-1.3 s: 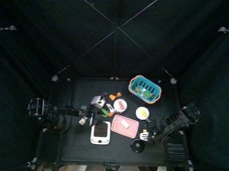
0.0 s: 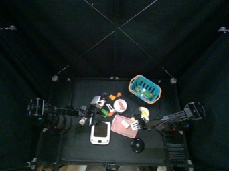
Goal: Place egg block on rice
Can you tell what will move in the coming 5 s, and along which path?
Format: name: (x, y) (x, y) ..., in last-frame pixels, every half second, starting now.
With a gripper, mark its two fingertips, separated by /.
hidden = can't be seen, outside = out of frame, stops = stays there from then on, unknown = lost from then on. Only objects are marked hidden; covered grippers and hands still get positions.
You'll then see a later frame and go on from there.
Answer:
yellow egg block: (133, 120) (129, 118) (126, 117) (124, 119) (124, 121) stops
right gripper: (131, 121)/(135, 118) (128, 119)/(131, 116) (124, 119)/(128, 116) (122, 121)/(126, 118) (122, 122)/(126, 119) stops

